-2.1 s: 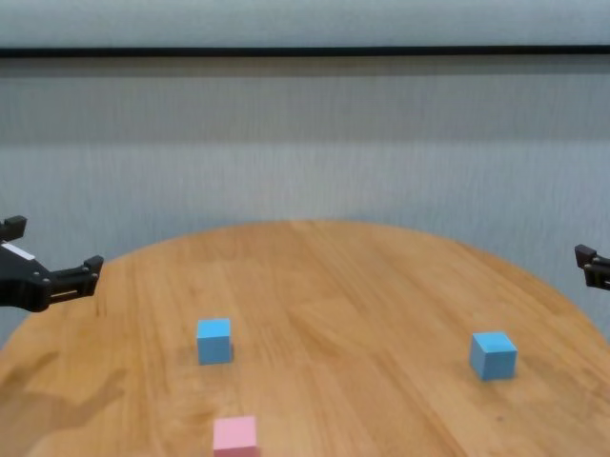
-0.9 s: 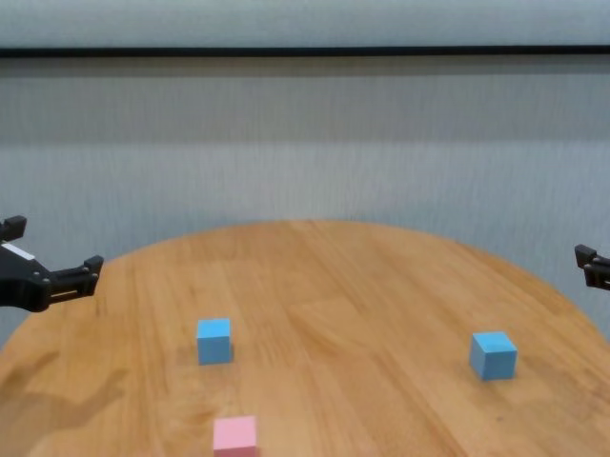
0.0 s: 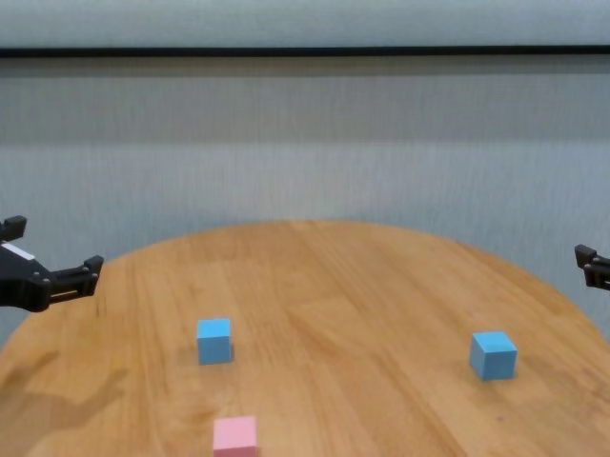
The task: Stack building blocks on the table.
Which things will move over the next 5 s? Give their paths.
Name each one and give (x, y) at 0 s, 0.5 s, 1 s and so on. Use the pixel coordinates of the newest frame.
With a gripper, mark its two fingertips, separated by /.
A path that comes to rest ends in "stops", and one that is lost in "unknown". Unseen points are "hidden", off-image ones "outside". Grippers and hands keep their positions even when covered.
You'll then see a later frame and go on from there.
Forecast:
robot's left gripper: (22, 207)/(93, 246) (34, 194)/(104, 237) (54, 189)/(120, 242) (83, 200)/(142, 256) (150, 247)/(197, 311) (199, 287)/(240, 355) (223, 321)/(260, 390) (236, 345)/(271, 412) (244, 352)/(280, 415) (245, 365)/(282, 428) (240, 373)/(278, 434)

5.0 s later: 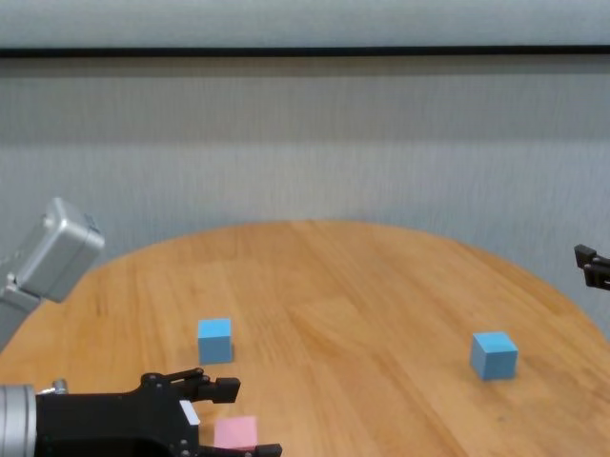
pink cube: (235, 441) (235, 441) (235, 441) (235, 441) (235, 441) (240, 406) (246, 349) (272, 284) (306, 263) (331, 278) (338, 300)
robot's left gripper: (240, 373)/(278, 434) (235, 379)/(272, 439) (233, 384)/(270, 444) (236, 393)/(266, 444) (235, 405)/(255, 438) (229, 397)/(245, 422) (239, 329)/(257, 351) (264, 258)/(284, 276) (298, 237)/(319, 254) (319, 253)/(341, 270) (326, 275)/(347, 292)

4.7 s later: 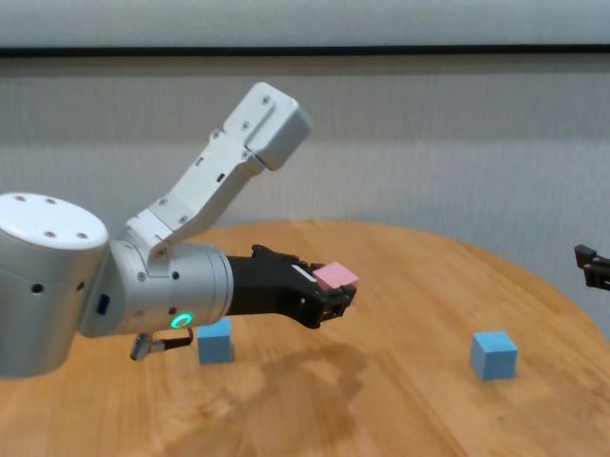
pink cube: (335, 287) (339, 308) (335, 317) (330, 326) (328, 329) stops
robot's left gripper: (323, 262)/(344, 278) (326, 284)/(348, 300) (324, 298)/(345, 313) (318, 304)/(339, 319) (316, 305)/(337, 320) (314, 302)/(344, 323) (302, 295)/(348, 330) (277, 283)/(331, 328) (221, 268)/(276, 315) (183, 266)/(239, 314) (188, 267)/(244, 314)
robot's right gripper: (574, 249)/outside (574, 249)/outside (574, 249)/outside (574, 249)/outside (574, 249)/outside (574, 249)/outside (574, 249)/outside (574, 249)/outside (574, 249)/outside (560, 256)/outside (511, 282)/(583, 256)

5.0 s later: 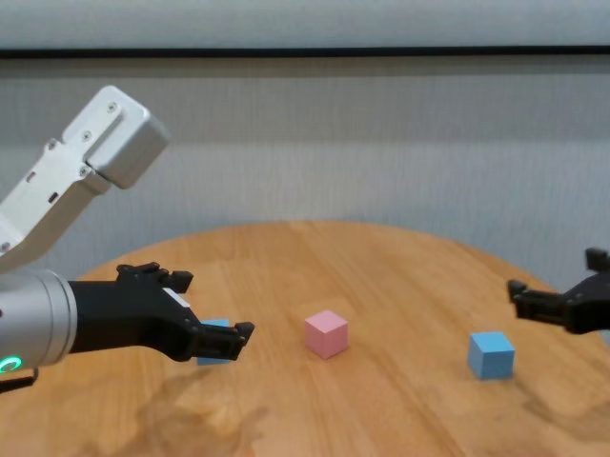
robot's right gripper: (511, 282)/(583, 256) (481, 301)/(554, 285) (462, 315)/(535, 301) (450, 332)/(523, 317) (443, 349)/(517, 333) (443, 356)/(517, 341) (444, 359)/(517, 344) (441, 355)/(513, 341) stops

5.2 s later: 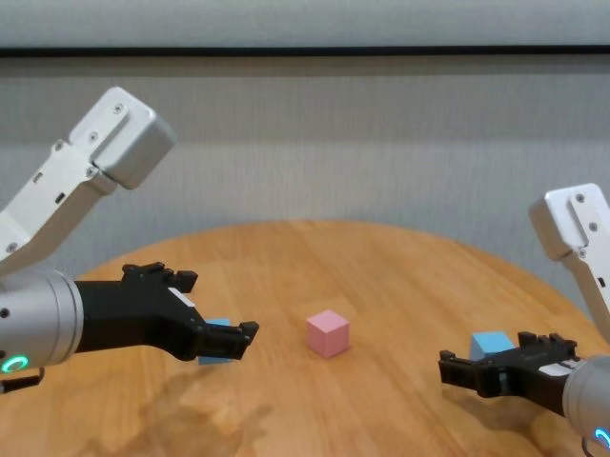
blue cube: (493, 355) (493, 355) (494, 354) (493, 353) (449, 311) (412, 276) (380, 273) (348, 277) (336, 276) (332, 288) (327, 290)
robot's right gripper: (441, 354)/(510, 341) (451, 353)/(505, 343) (464, 351)/(497, 345) (465, 346)/(492, 341) (433, 312)/(458, 304) (386, 277)/(410, 267) (344, 261)/(367, 252) (321, 269)/(343, 261) (312, 273)/(334, 265) (308, 281)/(329, 272) (304, 288)/(325, 279)

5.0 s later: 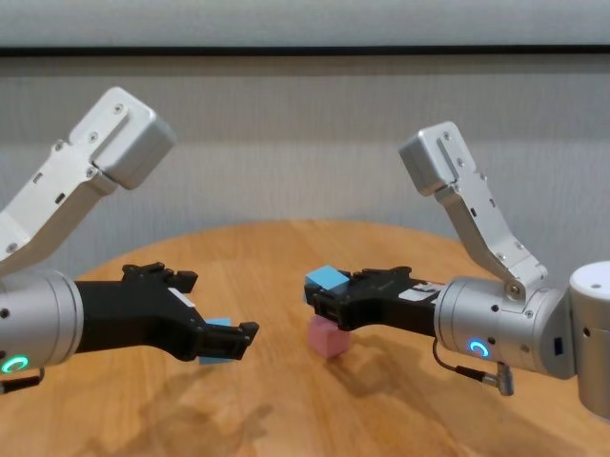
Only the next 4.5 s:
blue cube: (327, 290) (323, 296) (325, 299) (327, 301) (331, 302) (329, 304) stops
robot's right gripper: (304, 288)/(325, 279) (301, 293)/(322, 284) (301, 296)/(322, 287) (304, 299)/(325, 289) (307, 300)/(328, 291) (305, 301)/(331, 290) (297, 284)/(340, 267) (302, 231)/(359, 211) (352, 196)/(414, 177) (409, 218)/(472, 198)

